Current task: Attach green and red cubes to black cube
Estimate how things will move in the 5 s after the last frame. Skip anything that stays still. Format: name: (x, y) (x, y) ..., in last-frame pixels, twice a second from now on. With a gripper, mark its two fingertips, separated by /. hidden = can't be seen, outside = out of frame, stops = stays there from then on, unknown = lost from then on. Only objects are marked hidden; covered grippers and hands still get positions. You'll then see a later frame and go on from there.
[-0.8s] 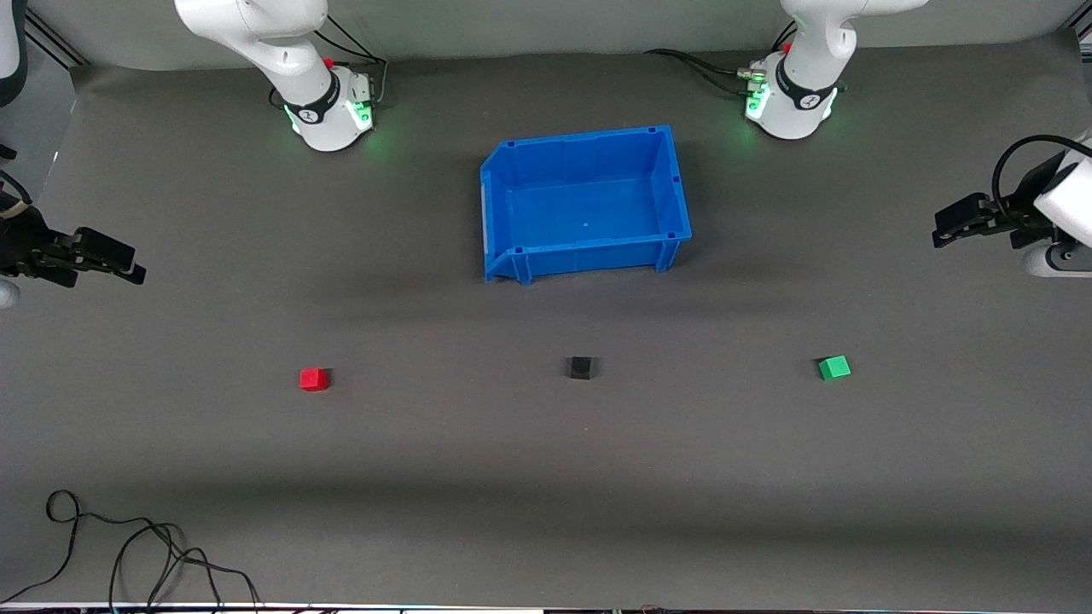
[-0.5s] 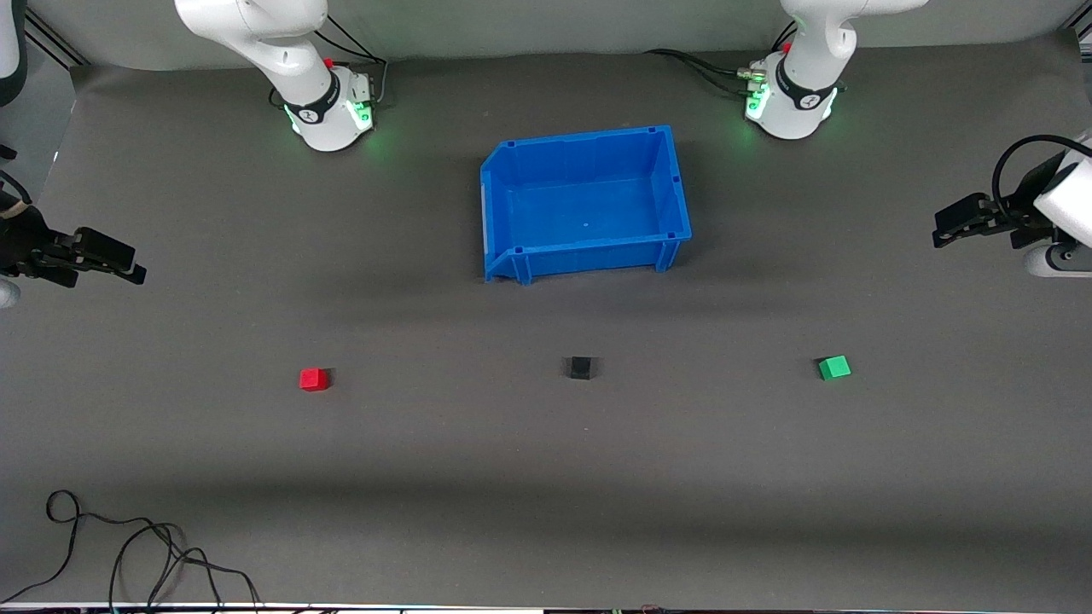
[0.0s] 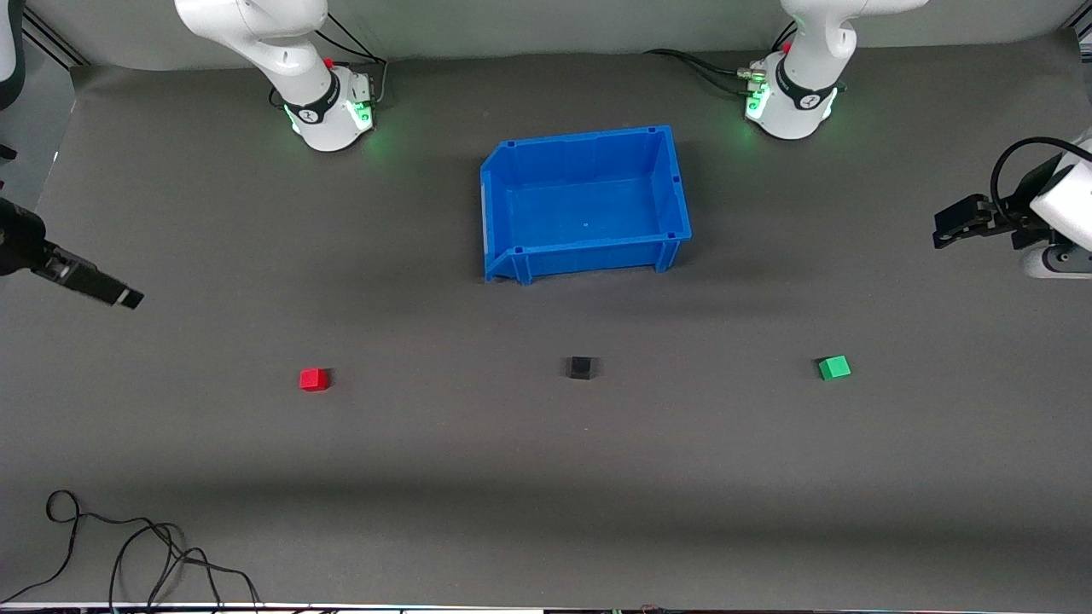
red cube: (314, 379) (314, 379) (314, 379) (314, 379) (314, 379) (313, 382) (311, 391) (342, 400) (419, 396) (490, 383) (539, 365)
green cube: (834, 367) (834, 367) (834, 367) (834, 367) (834, 367) (834, 367) (835, 367) (830, 374) (776, 376) (696, 371) (627, 369)
robot's left gripper: (939, 242)/(1011, 243) (935, 247)/(1006, 247) (921, 264)/(987, 264) (880, 317)/(937, 316) (837, 353)/(882, 349) (828, 372)/(865, 368) (829, 375)/(852, 371) (832, 381)/(849, 377) (768, 390)/(782, 378) (685, 396)/(690, 378) (632, 382)/(633, 364)
robot's right gripper: (91, 275)/(138, 299) (164, 299)/(174, 352) (238, 346)/(239, 397) (288, 366)/(285, 412) (304, 366)/(302, 410) (311, 373)/(310, 399) (309, 381)/(308, 400) (342, 394)/(340, 415) (415, 390)/(413, 411) (508, 374)/(506, 395) (540, 357)/(539, 376)

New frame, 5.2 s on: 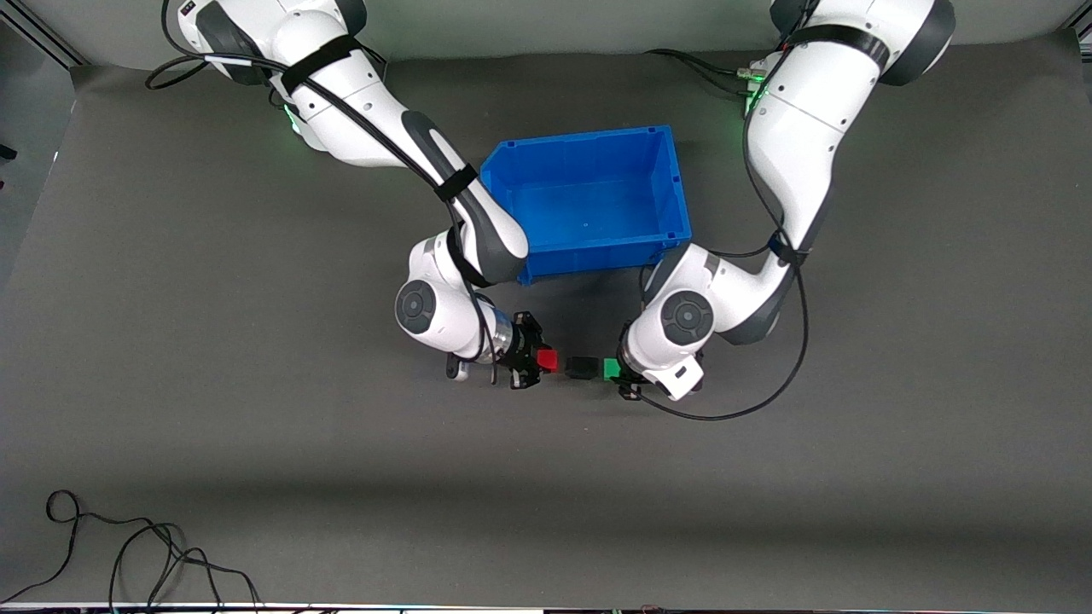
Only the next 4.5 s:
robot's left gripper: (619, 381)/(619, 363) (614, 380)/(613, 363) (605, 378)/(605, 360) (610, 397)/(608, 356) (675, 406)/(687, 358) (768, 358)/(804, 320) (864, 306)/(920, 289) (902, 266)/(968, 256) (918, 262)/(987, 259) (917, 263)/(986, 260)
robot's right gripper: (546, 352)/(545, 371) (549, 353)/(549, 372) (559, 361)/(559, 380) (563, 354)/(562, 386) (519, 354)/(524, 402) (349, 306)/(377, 355) (196, 277)/(248, 304) (80, 270)/(146, 274) (55, 274)/(124, 272) (80, 271)/(144, 267)

